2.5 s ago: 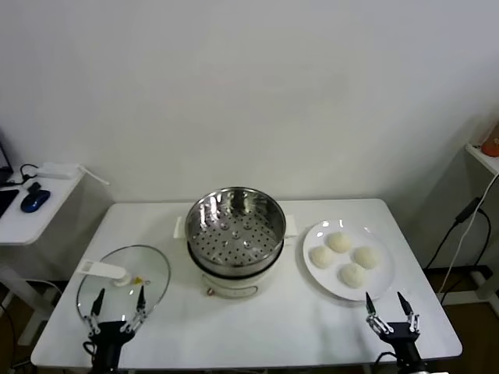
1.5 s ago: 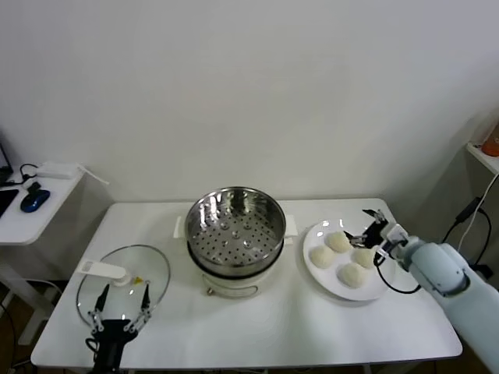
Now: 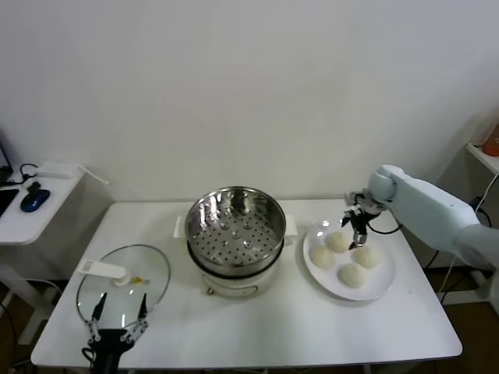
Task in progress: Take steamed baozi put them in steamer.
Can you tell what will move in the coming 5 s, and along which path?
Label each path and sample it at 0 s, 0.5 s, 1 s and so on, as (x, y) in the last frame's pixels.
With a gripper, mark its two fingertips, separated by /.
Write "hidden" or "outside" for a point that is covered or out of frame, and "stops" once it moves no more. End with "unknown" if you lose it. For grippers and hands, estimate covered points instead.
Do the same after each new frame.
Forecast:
white baozi: (339, 242) (339, 242) (339, 240) (335, 214) (292, 190) (251, 197) (235, 204) (233, 209) stops
robot's right gripper: (344, 226)/(350, 248) (342, 228)/(348, 249) (342, 229)/(347, 246) (335, 199)/(344, 216) (276, 174)/(292, 191) (239, 184)/(258, 195) (227, 196)/(247, 206) (222, 196)/(246, 208) (245, 173)/(266, 193) (301, 201)/(310, 225) (323, 234)/(329, 258)

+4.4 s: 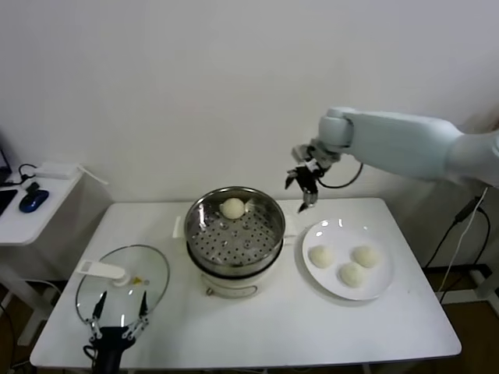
white baozi: (322, 256) (322, 256) (322, 256) (322, 254) (322, 252) (320, 221) (274, 196) (234, 210) (217, 226) (214, 231) (214, 231)
robot's right gripper: (294, 192)/(304, 216) (320, 229)/(327, 254) (326, 241)/(331, 266) (324, 241)/(328, 263) (325, 241)/(328, 259) (325, 208)/(329, 227) (277, 177)/(280, 199) (229, 201)/(231, 222) (221, 215)/(221, 234) (227, 205)/(227, 231) (299, 185)/(307, 211)

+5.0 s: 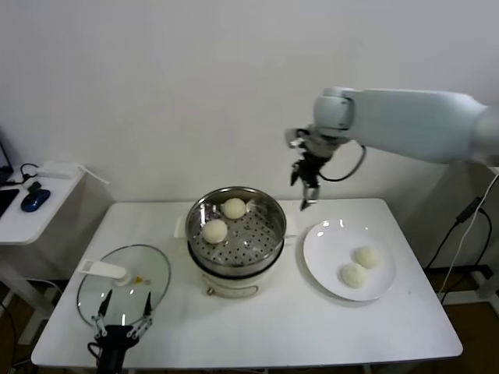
white baozi: (353, 275) (353, 275) (353, 275) (353, 275) (353, 273) (353, 264) (330, 227) (281, 213) (253, 235) (240, 250) (240, 249)
robot's left gripper: (111, 288)/(148, 290) (110, 290)/(147, 291) (106, 293)/(144, 294) (107, 294)/(145, 295) (107, 295)/(144, 295) (107, 294)/(145, 295) (106, 291)/(144, 293) (106, 291)/(145, 293) (106, 294)/(144, 295) (105, 297)/(143, 297) (109, 298)/(147, 300)
robot's right gripper: (299, 185)/(307, 211) (355, 223)/(367, 249) (351, 249)/(362, 275) (352, 258)/(363, 284) (353, 262)/(362, 285) (351, 256)/(359, 275) (337, 218)/(349, 237) (272, 197)/(292, 215) (243, 232)/(265, 244) (230, 239)/(253, 251) (275, 191)/(301, 210)

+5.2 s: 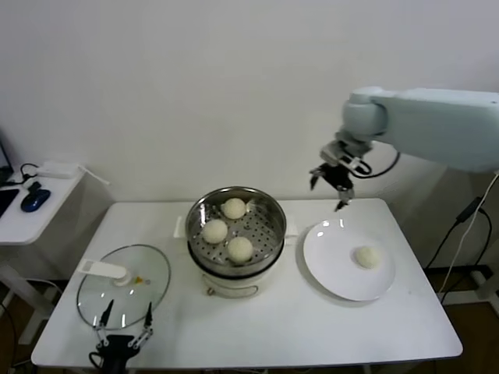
white baozi: (366, 257) (366, 257) (366, 257) (366, 257) (358, 242) (344, 218) (297, 197) (273, 208) (256, 227) stops
robot's left gripper: (112, 297)/(149, 299) (112, 301)/(149, 303) (113, 307)/(150, 309) (112, 309)/(149, 311) (113, 307)/(149, 309) (114, 305)/(150, 307) (114, 302)/(151, 305) (115, 301)/(152, 304) (116, 303)/(152, 306) (115, 304)/(150, 307) (119, 304)/(155, 308)
robot's right gripper: (312, 188)/(334, 210) (359, 215)/(372, 241) (371, 235)/(381, 261) (369, 240)/(378, 265) (371, 244)/(378, 263) (359, 217)/(365, 236) (306, 180)/(311, 201) (271, 198)/(275, 218) (261, 214)/(264, 233) (262, 208)/(265, 231) (280, 182)/(280, 209)

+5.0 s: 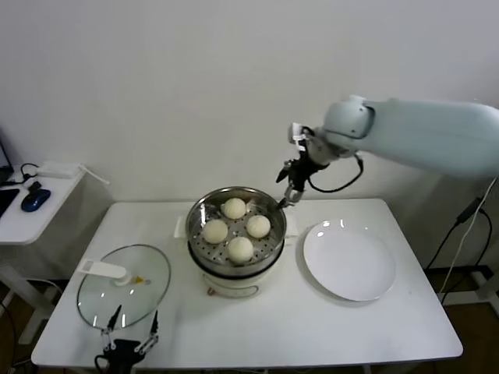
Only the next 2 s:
robot's left gripper: (119, 304)/(155, 308) (127, 297)/(162, 302) (129, 300)/(165, 305) (127, 302)/(163, 307) (123, 300)/(160, 304)
robot's right gripper: (280, 182)/(280, 209) (285, 155)/(268, 182) (310, 136)/(278, 155) (364, 240)/(331, 244) (373, 280)/(338, 281)

